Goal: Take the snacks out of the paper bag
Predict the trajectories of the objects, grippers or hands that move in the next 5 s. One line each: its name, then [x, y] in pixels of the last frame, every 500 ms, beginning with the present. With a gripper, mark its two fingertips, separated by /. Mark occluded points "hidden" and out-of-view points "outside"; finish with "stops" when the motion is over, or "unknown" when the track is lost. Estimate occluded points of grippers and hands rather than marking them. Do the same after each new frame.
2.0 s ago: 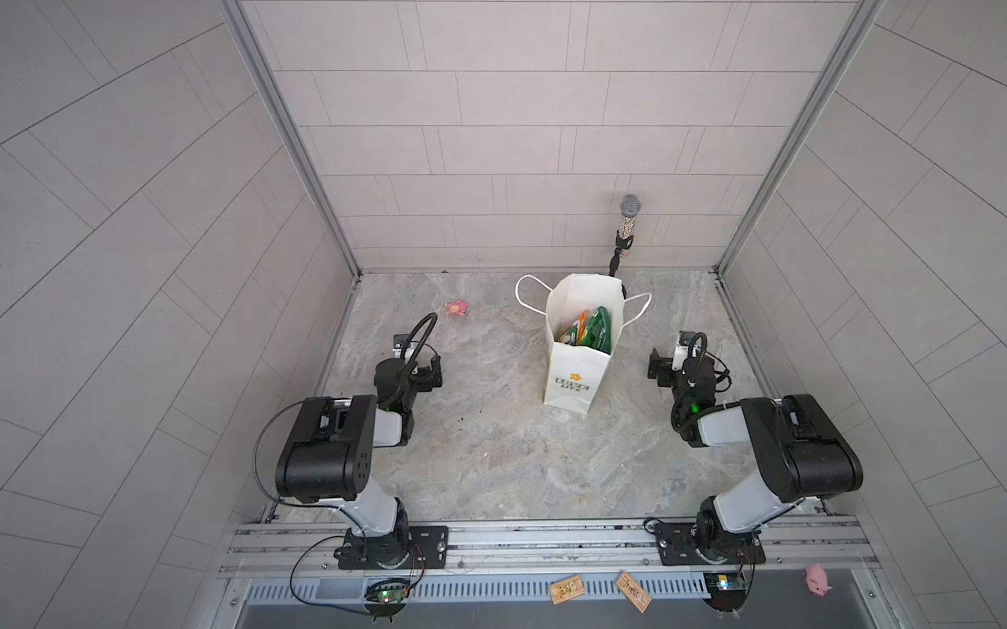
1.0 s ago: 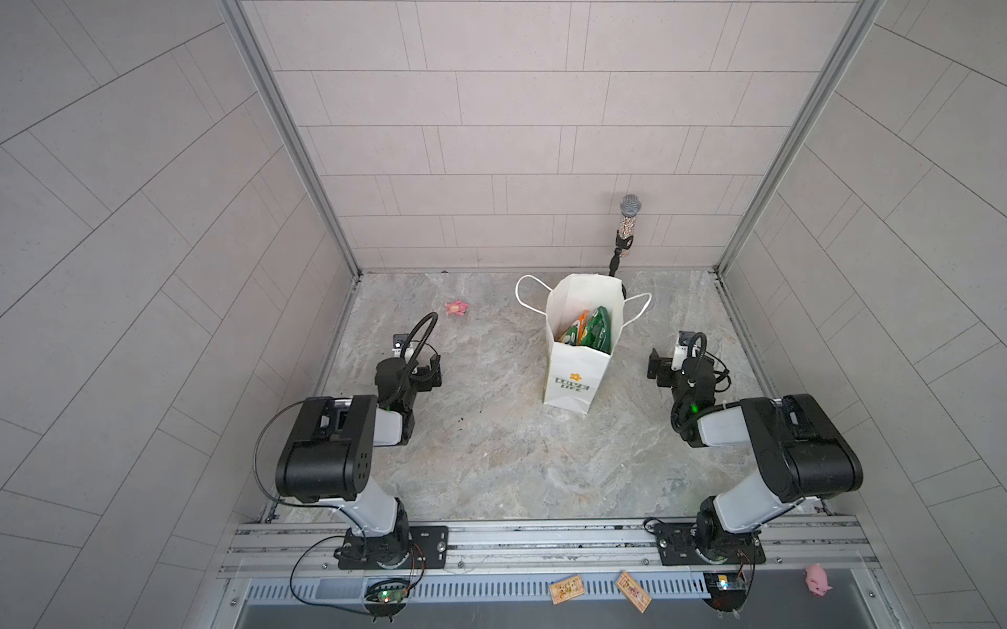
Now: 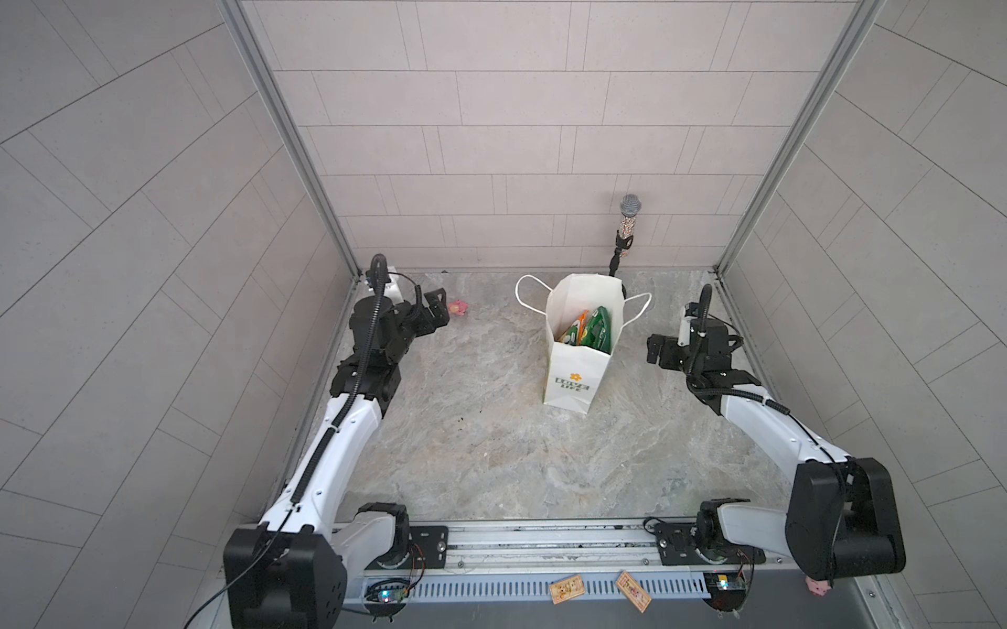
white paper bag: [581, 341] [581, 341] [581, 341] [579, 341] [553, 339] [507, 335] [482, 333] [497, 334] [518, 342] [535, 356] [533, 361]
yellow-green snack packet: [593, 330] [593, 330] [593, 330] [593, 330] [564, 329] [519, 326] [496, 325] [508, 328] [527, 336] [545, 352] [550, 360]
yellow-green snack packet: [573, 333] [573, 333] [573, 333] [573, 333] [545, 332] [502, 330] [479, 329] [486, 331] hidden hidden hidden
orange snack packet: [581, 330] [581, 330] [581, 330] [581, 330] [553, 328] [510, 324] [488, 322] [498, 326] hidden hidden hidden
dark green snack packet: [601, 332] [601, 332] [601, 332] [601, 332] [573, 329] [528, 326] [504, 325] [516, 328] [535, 337] [555, 354] [560, 364]
left gripper: [442, 289]/[447, 300] [521, 287]/[522, 295] [542, 293]/[541, 300] [534, 282]/[533, 288] [521, 277]/[521, 284] [483, 273]/[483, 279] [463, 272]/[463, 278] [495, 281]/[495, 286] [539, 297]/[539, 302] [565, 314]/[564, 319] [556, 320]/[554, 324]
right gripper: [651, 335]/[648, 354] [632, 347]/[634, 364] [624, 351]/[628, 368] [613, 361]/[615, 375] [583, 363]/[584, 377] [537, 361]/[542, 375] [513, 363]/[521, 377] [570, 341]/[578, 358] [608, 319]/[620, 343] [591, 333]/[608, 359] [562, 367]/[576, 391]

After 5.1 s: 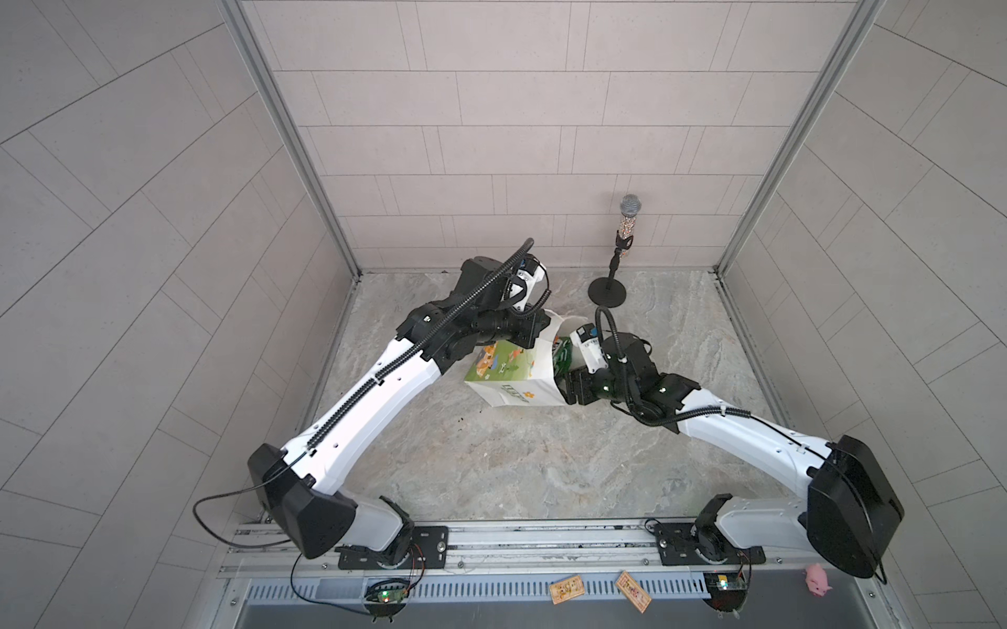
yellow-green snack packet: [549, 360] [544, 364] [546, 366] [546, 366] [544, 366] [545, 366] [546, 366] [548, 364] [552, 360] [559, 338] [590, 309]
dark green snack packet: [559, 365] [549, 374] [552, 376] [552, 376] [551, 376] [551, 376] [551, 376] [549, 375] [544, 374] [536, 366] [538, 361]
left gripper: [551, 319]/[549, 324] [536, 323]/[534, 328] [539, 332]/[537, 337] [539, 332]/[538, 339] [538, 334]/[536, 340] [537, 335]/[535, 341] [538, 335]/[536, 341] [534, 334]/[532, 341] [529, 333]/[527, 340] stops
right gripper: [557, 374]/[568, 399] [543, 380]/[553, 402] [556, 373]/[564, 396] [556, 371]/[564, 393] [552, 367]/[560, 387] [549, 366]/[555, 386] [549, 368]/[550, 387] [553, 361]/[554, 374] [557, 351]/[559, 357] [566, 326]/[568, 331] [596, 295]/[597, 300]

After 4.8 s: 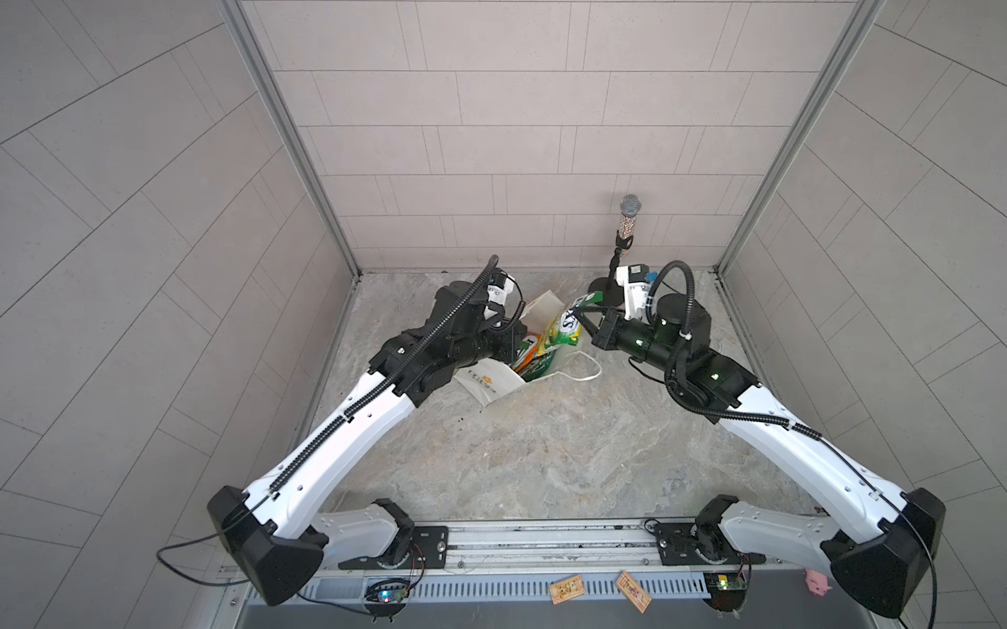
white paper bag: [518, 348] [520, 348] [520, 349] [521, 349] [522, 351] [524, 352] [531, 359] [540, 368] [544, 374] stops
yellow-green snack packet: [573, 322] [602, 313] [614, 331] [595, 329] [588, 329] [602, 337] stops
orange snack packet: [529, 354] [531, 352] [531, 352] [532, 352] [532, 354] [533, 355] [538, 361] [544, 369] stops
dark green snack packet: [537, 363] [539, 360] [539, 360] [540, 360] [541, 362] [543, 363] [548, 369] [555, 377] [559, 384] stops
left gripper: [526, 327]/[524, 333] [526, 327]/[525, 334] [528, 328]/[526, 335] [529, 329]/[527, 335] [530, 329]/[529, 335] [532, 330]/[530, 336] [540, 335]/[538, 341] [550, 340]/[548, 346] stops
right gripper: [574, 308]/[576, 313] [609, 299]/[610, 304] [621, 316]/[623, 320] [595, 321]/[596, 326] [595, 322]/[596, 327] [616, 322]/[615, 336] [623, 321]/[628, 338] [623, 322]/[637, 341] [586, 360]/[607, 386] [564, 378]/[582, 404] [554, 381]/[564, 407]

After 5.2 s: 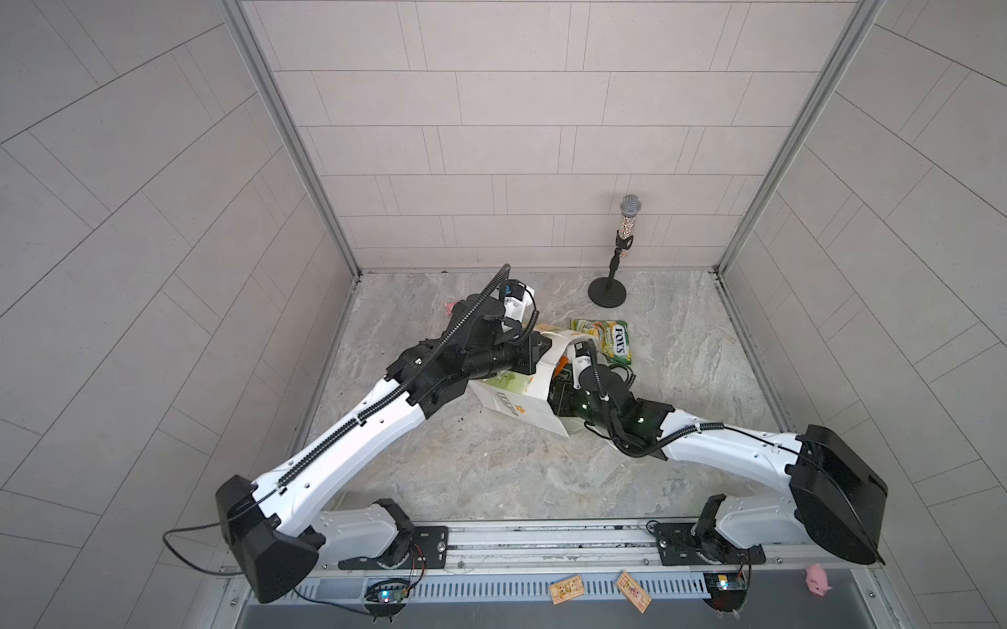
yellow-green snack packet: hidden hidden hidden hidden hidden [546, 374] [563, 368] [594, 353] [652, 336] [668, 330] [656, 327]
left gripper: [551, 340]/[549, 346] [551, 340]/[549, 346] [551, 339]/[549, 345] [549, 338]/[547, 344] [544, 337]/[543, 343] [538, 335]/[537, 341] [537, 333]/[535, 340] stops
right gripper: [551, 382]/[557, 409] [552, 382]/[555, 404] [549, 378]/[550, 396] [548, 374]/[549, 388] [552, 371]/[554, 379] [559, 363]/[560, 370] [577, 355]/[579, 362] [601, 341]/[603, 345] [657, 322]/[659, 327] [674, 315]/[676, 320] [667, 312]/[669, 316]

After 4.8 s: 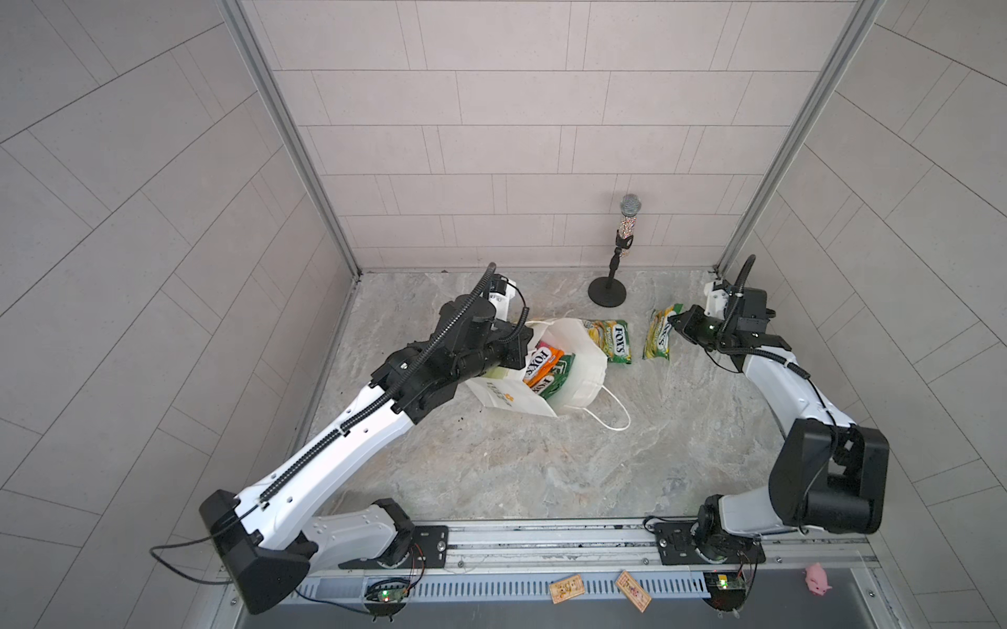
left gripper: [532, 329]/[530, 335] [532, 329]/[530, 335] [532, 329]/[530, 335] [532, 329]/[530, 335] [535, 331]/[533, 337] [541, 335]/[539, 341] [544, 337]/[542, 344] [546, 341]/[545, 347] stops
right gripper: [669, 316]/[670, 321] [666, 305]/[667, 310] [694, 330]/[695, 335] [694, 333]/[702, 348] [677, 331]/[693, 351] [629, 350]/[650, 373] [587, 373]/[610, 398] [565, 387]/[582, 410] [558, 388]/[571, 409] [555, 387]/[566, 407] [552, 387]/[561, 405]

